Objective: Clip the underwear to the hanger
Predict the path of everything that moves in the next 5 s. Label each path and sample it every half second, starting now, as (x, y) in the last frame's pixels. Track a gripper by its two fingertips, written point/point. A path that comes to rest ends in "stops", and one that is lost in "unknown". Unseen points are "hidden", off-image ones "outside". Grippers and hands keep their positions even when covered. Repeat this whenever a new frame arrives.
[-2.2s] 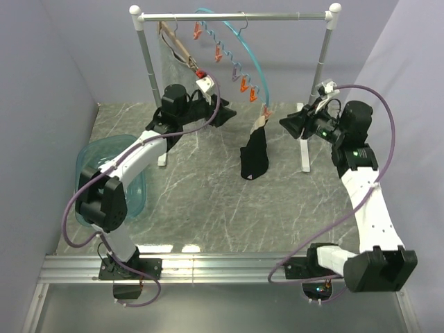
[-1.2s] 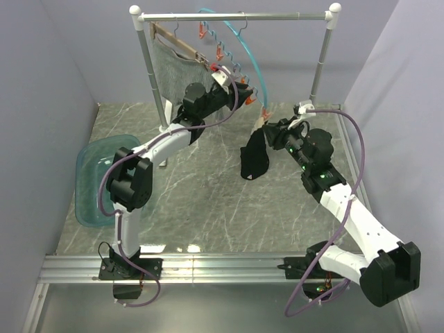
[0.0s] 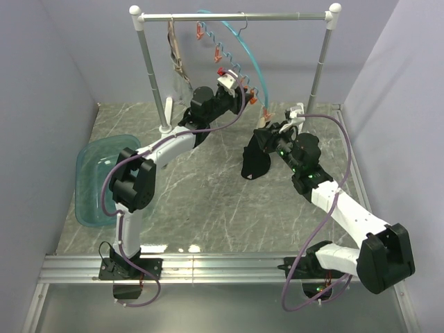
robot's left gripper: (246, 90)/(252, 95) (238, 91)/(244, 97) (235, 73)/(241, 78) (238, 80)/(242, 84) (241, 77)/(245, 80) (242, 82)/(244, 84) (244, 84)/(244, 84) (244, 87)/(244, 87) (244, 87)/(244, 87) (242, 87)/(242, 87) (239, 85)/(239, 85)
robot's right gripper: (255, 129)/(258, 129) (249, 128)/(252, 127) (241, 120)/(243, 120) (240, 118)/(242, 118) (238, 118)/(241, 117) (238, 117)/(240, 116) (237, 109)/(239, 109) (241, 98)/(244, 98) (241, 97)/(244, 96) (240, 97)/(243, 96) (237, 96)/(242, 93)

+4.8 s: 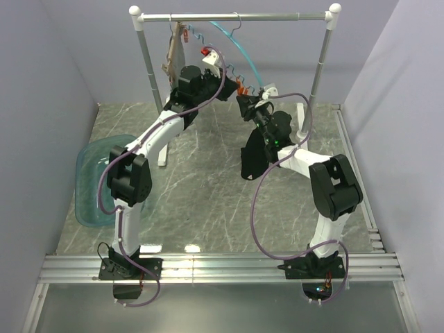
robot's left gripper: (239, 86)/(239, 86) (241, 86)/(241, 86) (242, 86)/(242, 86) (240, 85)/(245, 87) (243, 84)/(251, 89) (246, 85)/(253, 89) (248, 86)/(251, 87) (250, 85)/(250, 85) (251, 85)/(251, 85) (247, 85)/(251, 87) (245, 85)/(249, 86)

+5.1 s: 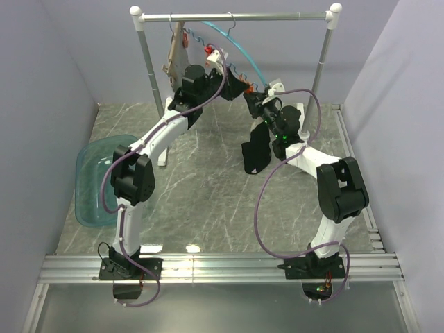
robot's left gripper: (247, 85)/(248, 85) (246, 84)/(246, 84) (242, 89)/(242, 89) (240, 89)/(240, 89) (241, 90)/(241, 90) (241, 90)/(241, 90) (240, 91)/(240, 91) (238, 88)/(243, 94) (237, 87)/(242, 93) (228, 88)/(236, 95) (230, 89)/(238, 96)
robot's right gripper: (245, 93)/(247, 92) (241, 94)/(248, 91) (237, 95)/(243, 91) (239, 93)/(239, 93) (238, 96)/(240, 95) (236, 98)/(241, 95) (233, 94)/(237, 92) stops

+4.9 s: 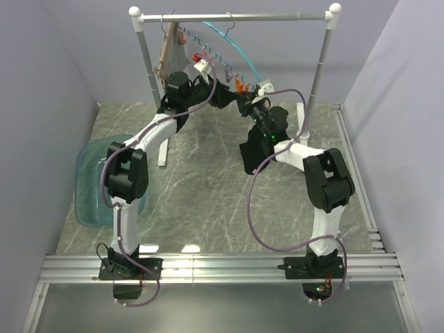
robot's left gripper: (229, 89)/(238, 96) (233, 85)/(241, 91) (237, 83)/(244, 88) (237, 83)/(244, 87) (238, 84)/(242, 87) (234, 83)/(240, 87) (236, 84)/(239, 86) (235, 84)/(238, 86) (232, 82)/(240, 87) (239, 83)/(240, 84) (236, 82)/(237, 83)
robot's right gripper: (234, 92)/(237, 91) (233, 92)/(236, 91) (233, 93)/(236, 91) (233, 93)/(236, 91) (232, 93)/(235, 92) (232, 93)/(235, 92) (232, 93)/(235, 92) (231, 93)/(234, 92) (231, 93)/(234, 92) (232, 92)/(235, 91) (222, 102)/(236, 94)

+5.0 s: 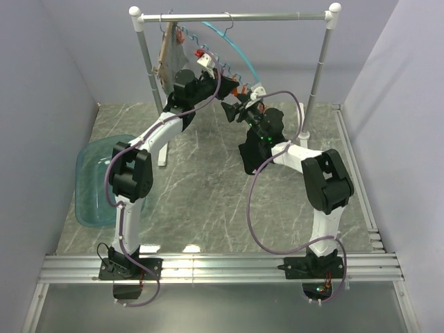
black underwear with beige waistband: (254, 147) (253, 147) (253, 147) (253, 147) (253, 148) (250, 147) (249, 147) (260, 152) (259, 148) (270, 152) (260, 151)
blue curved clip hanger: (221, 56) (224, 57) (225, 56) (227, 57) (224, 57) (223, 57) (226, 58) (236, 59) (240, 61) stops
orange clothes clip: (234, 87) (233, 87) (234, 87) (236, 87) (231, 87) (230, 87) (235, 88) (244, 89) (248, 90) stops
robot's left gripper: (236, 82)/(237, 83) (235, 82)/(236, 82) (236, 82)/(237, 83) (237, 83)/(238, 83) (234, 83)/(236, 84) (230, 84)/(231, 85) (239, 83)/(240, 84) (248, 85)/(250, 85) stops
robot's right gripper: (222, 102)/(236, 94) (225, 129)/(236, 115) (267, 129)/(275, 125) (251, 143)/(254, 140) (273, 126)/(279, 125) (260, 126)/(266, 127) (271, 124)/(276, 122) (259, 150)/(265, 142) (249, 153)/(254, 144) (245, 143)/(253, 129) (247, 144)/(254, 126)

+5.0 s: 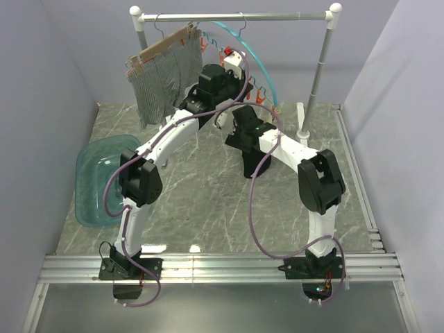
black underwear with beige waistband: (259, 151) (269, 155) (270, 155) (273, 156) (273, 156) (274, 157) (271, 145) (267, 140) (267, 136) (263, 131) (262, 130)
robot's right gripper: (247, 144)/(254, 126) (257, 147)/(258, 142) (261, 146)/(266, 125) (270, 147)/(272, 134) (271, 146)/(271, 146) (263, 142)/(263, 142) (263, 124)/(263, 124) (258, 119)/(258, 119) (256, 118)/(256, 118) (253, 112)/(253, 112) (250, 112)/(250, 112)

